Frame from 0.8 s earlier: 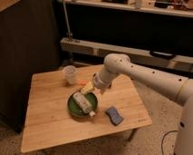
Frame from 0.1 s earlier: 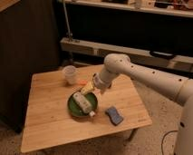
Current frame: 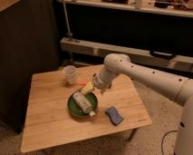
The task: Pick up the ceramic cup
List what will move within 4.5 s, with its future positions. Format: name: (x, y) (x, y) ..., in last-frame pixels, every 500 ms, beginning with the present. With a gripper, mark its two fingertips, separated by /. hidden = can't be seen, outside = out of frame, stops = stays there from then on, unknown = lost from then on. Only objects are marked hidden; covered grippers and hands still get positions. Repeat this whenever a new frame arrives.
robot's right gripper: (97, 92)/(80, 94) (97, 92)/(80, 94) (97, 92)/(80, 94) (97, 91)/(80, 93) (95, 76)/(79, 77) (84, 66)/(68, 67) (81, 67)/(65, 68) (82, 70)/(68, 71) (73, 75)/(69, 75) (72, 74)/(71, 74)

